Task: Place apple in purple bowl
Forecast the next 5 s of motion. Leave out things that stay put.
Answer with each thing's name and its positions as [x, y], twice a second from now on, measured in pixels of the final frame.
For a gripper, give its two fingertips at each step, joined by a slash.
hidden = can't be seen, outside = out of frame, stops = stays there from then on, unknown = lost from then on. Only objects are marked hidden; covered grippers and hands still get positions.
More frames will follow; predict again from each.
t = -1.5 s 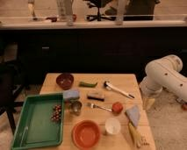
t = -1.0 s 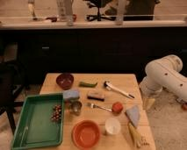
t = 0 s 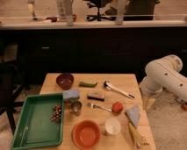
robot's right gripper: [145, 109]/[140, 88] [145, 109]/[140, 88] [144, 108]/[138, 87] [134, 109]/[128, 88] [131, 111]/[126, 92] [129, 113]/[123, 95] [125, 114]/[120, 96] [123, 114]/[118, 96] [122, 114]/[117, 97] [121, 114]/[116, 98] [118, 109]/[116, 103]

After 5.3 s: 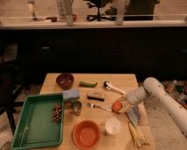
red apple: [117, 107] [115, 106] [112, 104] [108, 100] [101, 95] [93, 90] [93, 90] [93, 86] [88, 81] [82, 79] [75, 77]
robot's right gripper: [118, 107]/[118, 105] [118, 107]/[118, 106] [113, 104]/[113, 103] [108, 99]/[108, 98] [102, 95]/[102, 93] [94, 90]/[93, 89] [94, 90]/[94, 89] [93, 85]/[93, 84] [89, 80]/[89, 79] [82, 77]/[82, 76] [77, 77]/[77, 76]

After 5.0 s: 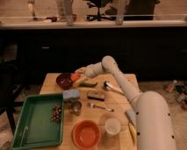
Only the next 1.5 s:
red apple: [75, 77] [70, 77] [67, 76] [65, 76]
robot's right gripper: [77, 77]/[77, 76] [71, 76]/[71, 75] [68, 76]/[68, 75] [65, 75]/[65, 74]

